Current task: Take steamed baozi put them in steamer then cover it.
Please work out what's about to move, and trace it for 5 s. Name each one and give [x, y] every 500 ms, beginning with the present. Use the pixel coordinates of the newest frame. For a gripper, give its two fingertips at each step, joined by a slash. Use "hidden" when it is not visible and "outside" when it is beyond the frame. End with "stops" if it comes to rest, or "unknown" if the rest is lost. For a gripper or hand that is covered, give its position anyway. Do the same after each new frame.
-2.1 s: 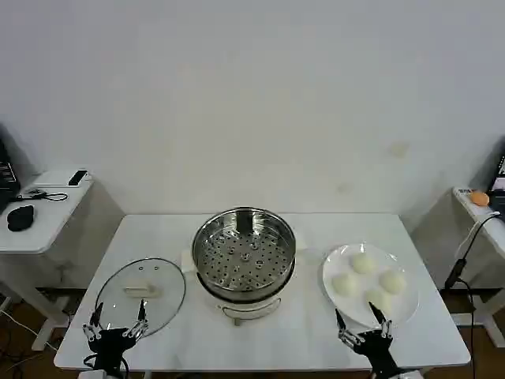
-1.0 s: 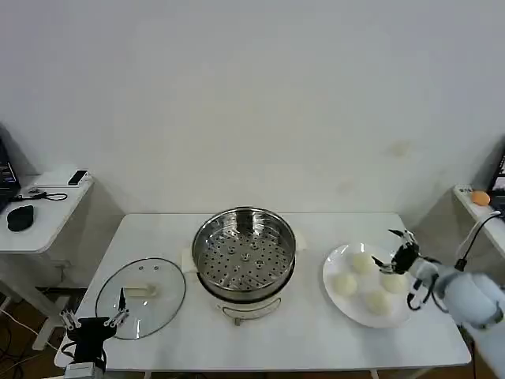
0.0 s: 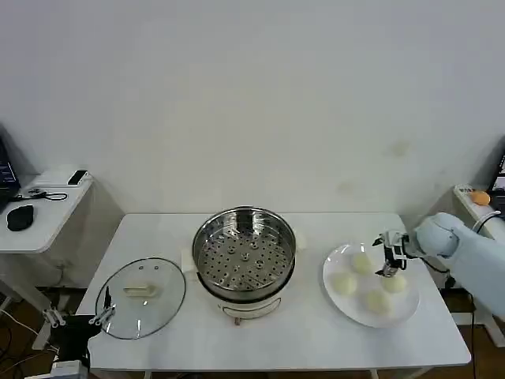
white baozi: [362, 263] [362, 263] [360, 262] [363, 252] [348, 232] [306, 199] [256, 210] [243, 227] [239, 233] stops
robot's left gripper: [69, 283]/[109, 283] [65, 284]/[104, 284] [62, 285]/[102, 284] [63, 284]/[102, 284] [64, 283]/[104, 282] [63, 286]/[103, 285] [59, 290]/[99, 287] [58, 293]/[98, 290] [62, 294]/[101, 291] [64, 292]/[103, 289] [84, 282]/[121, 283]
robot's right gripper: [370, 273]/[368, 250] [359, 273]/[356, 250] [360, 274]/[357, 256] [362, 270]/[359, 251] [350, 239]/[347, 219] [297, 206]/[292, 185] [251, 227]/[237, 209] [248, 241]/[230, 228] [246, 245]/[225, 234] [250, 232]/[228, 218] [304, 230]/[289, 208]

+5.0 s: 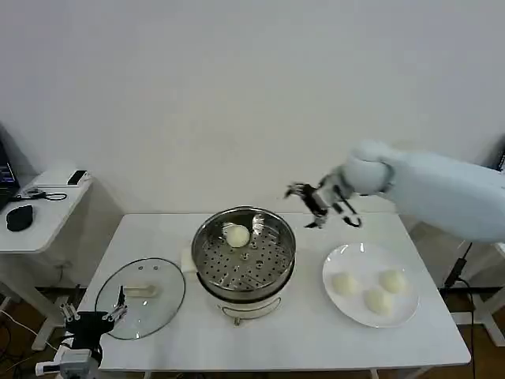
white baozi: [345, 283] [345, 283] [345, 283] [344, 282] [344, 280] [340, 265] [331, 228] [283, 210] [237, 232] [219, 251] [215, 258]
robot's left gripper: [84, 282]/[121, 283] [83, 279]/[120, 281] [77, 282]/[114, 283] [77, 284]/[114, 285] [74, 286]/[111, 287] [75, 285]/[112, 286] [78, 283]/[115, 285] [72, 282]/[110, 283] [69, 283]/[107, 283] stops
robot's right gripper: [304, 230]/[289, 208] [351, 270]/[341, 244] [354, 288]/[346, 264] [347, 297]/[339, 273] [341, 295]/[335, 277] [345, 284]/[340, 266] [331, 241]/[326, 221] [278, 220]/[274, 198] [226, 247]/[225, 226] [211, 267]/[211, 245] [209, 275]/[208, 249]

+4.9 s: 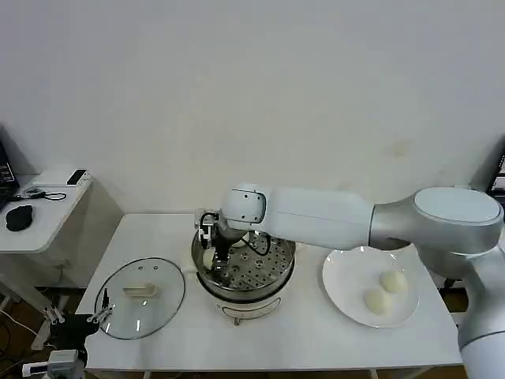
white baozi: [378, 301] [378, 301] [378, 301] [378, 301] [378, 301] [378, 301] [378, 301] [379, 297] [373, 272] [340, 223] [287, 220]
robot's left gripper: [68, 285]/[106, 285] [68, 284]/[106, 285] [76, 284]/[113, 286] [85, 284]/[121, 286] [85, 288]/[121, 290] [87, 289]/[122, 291] [85, 291]/[120, 293] [85, 291]/[120, 293] [83, 291]/[119, 293] [87, 289]/[122, 291] [78, 291]/[114, 292]
robot's right gripper: [208, 273]/[208, 251] [211, 269]/[210, 243] [263, 246]/[260, 219] [339, 258]/[334, 231] [376, 292]/[368, 266] [386, 313]/[377, 287] [384, 317]/[376, 292] [381, 315]/[375, 295] [375, 285]/[371, 266] [339, 230]/[335, 210] [276, 235]/[267, 215]

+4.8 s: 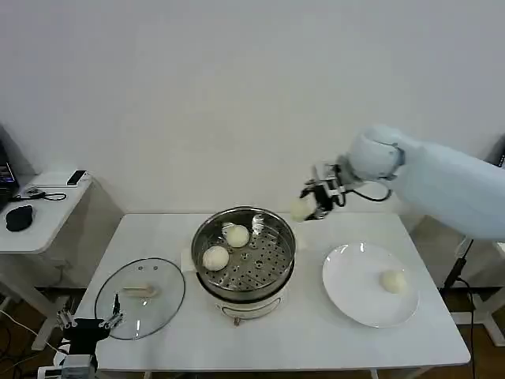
white baozi: [303, 208] [264, 239] [247, 262] [249, 273] [250, 276] stops
robot's left gripper: [83, 289]/[119, 291] [73, 294]/[110, 294] [70, 296]/[107, 296] [69, 296]/[106, 296] [68, 296]/[106, 296] [72, 293]/[109, 294] [81, 288]/[117, 290] [88, 286]/[123, 289] [86, 287]/[121, 290] [81, 290]/[117, 292] [80, 291]/[115, 293]
robot's right gripper: [299, 223]/[293, 203] [259, 255]/[245, 237] [255, 276]/[237, 262] [260, 284]/[240, 273] [264, 288]/[238, 275] [263, 260]/[239, 244] [302, 237]/[285, 214] [372, 259]/[362, 234] [402, 289]/[394, 263] [403, 294]/[397, 270] [392, 295]/[387, 272]

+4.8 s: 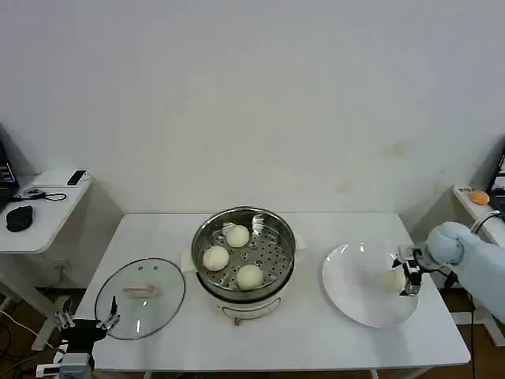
white baozi: [393, 281] [388, 270] [382, 258] [368, 247] [316, 237] [264, 228] [259, 238] [265, 245] stops
robot's right gripper: [396, 296]/[390, 272] [391, 293]/[387, 272] [395, 286]/[390, 266] [367, 255]/[362, 234] [306, 226]/[301, 204] [252, 237]/[250, 214] [254, 255]/[253, 233] [263, 261]/[263, 239] [266, 261]/[265, 237] [264, 252]/[265, 227] [260, 239]/[265, 212]

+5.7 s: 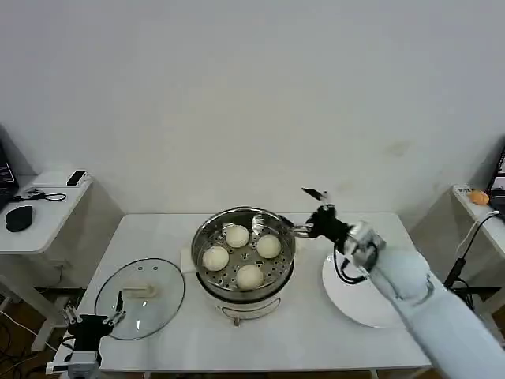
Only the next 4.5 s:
glass lid with cream handle: [140, 298] [140, 298] [140, 298] [140, 298] [140, 298] [137, 297] [131, 295] [116, 283] [109, 257] [148, 239]
robot's left gripper: [87, 286]/[121, 288] [95, 277]/[123, 289] [124, 278]/[135, 295] [135, 274]/[140, 291] [139, 267]/[142, 284] [141, 272]/[141, 272] [138, 272]/[138, 272] [121, 261]/[121, 261] [110, 229]/[110, 229] [146, 211]/[146, 211]
robot's right gripper: [280, 209]/[301, 187] [344, 227]/[374, 217] [385, 257]/[418, 254] [397, 271]/[433, 271] [396, 276]/[431, 276] [394, 278]/[429, 277] [391, 278]/[426, 277] [383, 280]/[417, 278] [376, 282]/[408, 279] [367, 287]/[399, 283]

